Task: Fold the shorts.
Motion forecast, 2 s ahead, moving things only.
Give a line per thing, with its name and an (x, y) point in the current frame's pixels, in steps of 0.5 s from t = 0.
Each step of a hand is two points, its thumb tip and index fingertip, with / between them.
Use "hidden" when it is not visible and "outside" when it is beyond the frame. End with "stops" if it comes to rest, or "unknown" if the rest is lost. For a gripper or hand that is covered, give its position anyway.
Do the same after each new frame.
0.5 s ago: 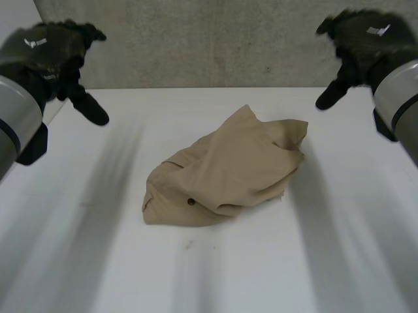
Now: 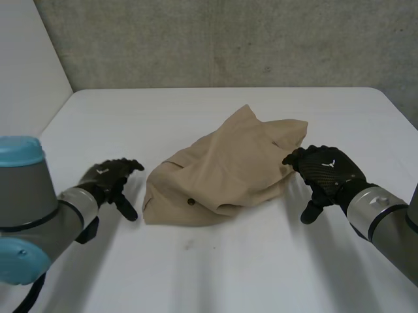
tan shorts: (225, 169) (142, 157) (129, 168) (164, 194) (169, 194)
left robot hand: (133, 217)/(142, 168) (55, 103)/(61, 86) (62, 104)/(68, 82) (127, 182)/(133, 130) (136, 221)/(141, 189)
right robot hand: (305, 220)/(284, 162) (303, 223)/(281, 165) (301, 223)/(275, 165) (300, 220)/(267, 164) (265, 205)/(248, 181)

